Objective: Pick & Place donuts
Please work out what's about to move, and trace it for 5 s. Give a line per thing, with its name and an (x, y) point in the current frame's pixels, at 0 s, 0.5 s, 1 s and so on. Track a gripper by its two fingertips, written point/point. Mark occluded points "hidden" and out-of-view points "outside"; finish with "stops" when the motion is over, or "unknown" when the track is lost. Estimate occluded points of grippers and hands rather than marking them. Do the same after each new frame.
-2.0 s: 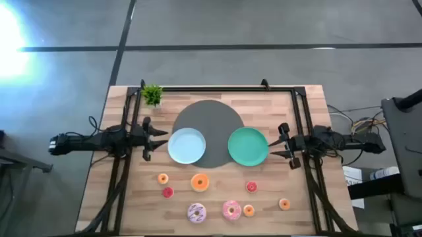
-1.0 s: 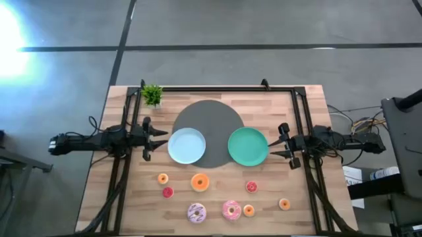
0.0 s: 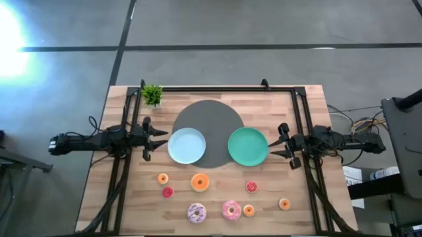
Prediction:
robot's right gripper: (270, 153)/(268, 147) (270, 153)/(268, 147) (269, 145)/(267, 144) (266, 141)/(265, 141) (266, 150)/(268, 148) (265, 163)/(267, 160) (264, 163)/(265, 159) (264, 162)/(265, 158) (266, 166)/(266, 163) (269, 173)/(269, 169) (287, 193)/(285, 189)

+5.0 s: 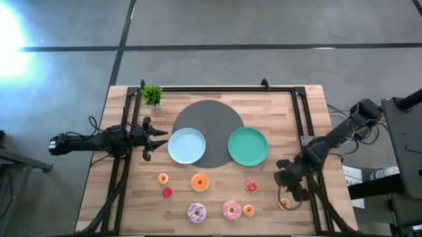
small orange and blue donut: (284, 204) hidden hidden hidden hidden hidden (249, 168) (241, 141) (234, 107) (228, 98) (231, 102)
robot's left gripper: (168, 135)/(168, 141) (168, 135)/(168, 141) (168, 135)/(168, 141) (168, 135)/(168, 141) (168, 135)/(168, 141) (168, 135)/(168, 141) (168, 135)/(168, 141) (165, 128)/(164, 131) (160, 117)/(157, 116) (165, 113)/(164, 114) (195, 109)/(192, 110)
robot's right gripper: (287, 193)/(285, 189) (293, 210)/(288, 203) (292, 214)/(286, 204) (287, 214)/(284, 206) (283, 210)/(283, 206) (274, 202)/(274, 202) (246, 165)/(246, 165) (239, 140)/(239, 140) (233, 108)/(233, 108) (228, 98)/(228, 98) (228, 103)/(228, 103)

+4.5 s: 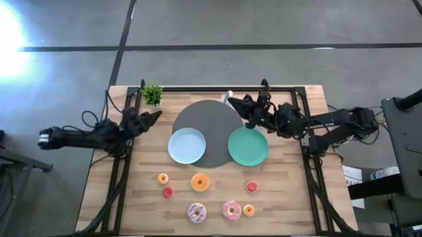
small orange and blue donut: (228, 98) (231, 102) (233, 105) (235, 109) (235, 109) (235, 107) (234, 107) (233, 107) (232, 110) (221, 128) (189, 149)
robot's left gripper: (165, 113)/(164, 114) (195, 109)/(192, 110) (219, 105)/(214, 106) (227, 103)/(223, 103) (232, 101)/(228, 102) (232, 105)/(227, 106) (234, 104)/(230, 106) (234, 105)/(230, 107) (233, 108)/(233, 108) (222, 129)/(222, 129) (188, 148)/(189, 148)
robot's right gripper: (228, 98)/(228, 98) (228, 103)/(228, 103) (233, 111)/(233, 111) (236, 109)/(236, 109) (236, 109)/(236, 109) (235, 106)/(235, 106) (235, 105)/(235, 105) (233, 106)/(233, 106) (234, 108)/(233, 107) (252, 115)/(255, 113) (241, 126)/(244, 123)

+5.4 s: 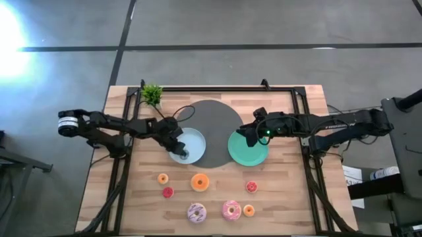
small orange donut: (163, 178) (163, 178) (163, 178) (163, 178) hidden hidden hidden hidden hidden (170, 172) (182, 160)
robot's left gripper: (185, 153)/(186, 153) (178, 147)/(181, 149) (176, 144)/(178, 147) (161, 171)/(161, 176) (161, 180)/(162, 184) (162, 178)/(162, 181) (163, 182)/(163, 186) (164, 183)/(164, 187) (165, 185)/(165, 185) (168, 171)/(168, 171) (182, 156)/(182, 156)
robot's right gripper: (236, 131)/(239, 128) (236, 130)/(239, 127) (236, 129)/(239, 126) (236, 132)/(239, 128) (232, 140)/(235, 136) (234, 141)/(237, 136) (234, 141)/(237, 136) (234, 141)/(237, 136) (234, 140)/(237, 136) (229, 142)/(232, 138) (212, 149)/(212, 141)

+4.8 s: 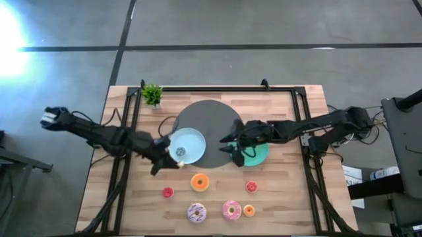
small orange donut: (179, 164) (186, 154) (191, 148) (191, 148) (192, 147) (191, 147) (190, 146) (189, 146) hidden hidden hidden
robot's left gripper: (179, 166)/(179, 166) (186, 151)/(186, 151) (191, 150)/(191, 150) (189, 149)/(189, 150) (189, 146)/(189, 147) (187, 149)/(187, 149) (189, 148)/(189, 148) (190, 146)/(190, 146) (180, 143)/(181, 147) (173, 143)/(175, 147) (172, 145)/(174, 149)
robot's right gripper: (219, 149)/(219, 143) (202, 150)/(199, 143) (194, 153)/(191, 144) (193, 151)/(192, 148) (196, 147)/(195, 145) (196, 148)/(193, 139) (194, 150)/(191, 142) (196, 148)/(196, 148) (199, 150)/(199, 150) (193, 154)/(194, 153) (193, 151)/(195, 146)

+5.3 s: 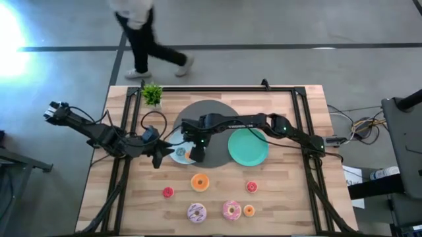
small orange donut: (189, 155) (189, 156) (188, 156) (188, 155) hidden (185, 128) (185, 130) (185, 130) (185, 130) hidden hidden
robot's left gripper: (172, 145)/(174, 149) (172, 145)/(174, 149) (171, 145)/(173, 149) (170, 145)/(172, 149) (170, 145)/(172, 149) (173, 137)/(176, 141) (180, 134)/(183, 138) (181, 131)/(184, 135) (183, 129)/(186, 133) (184, 129)/(184, 129) (175, 131)/(175, 131)
robot's right gripper: (195, 154)/(197, 149) (191, 156)/(192, 150) (192, 157)/(192, 152) (189, 155)/(190, 153) (185, 141)/(185, 141) (189, 126)/(189, 126) (189, 128)/(189, 128) (189, 129)/(189, 129) (189, 129)/(189, 129) (190, 131)/(190, 130) (193, 131)/(198, 123)

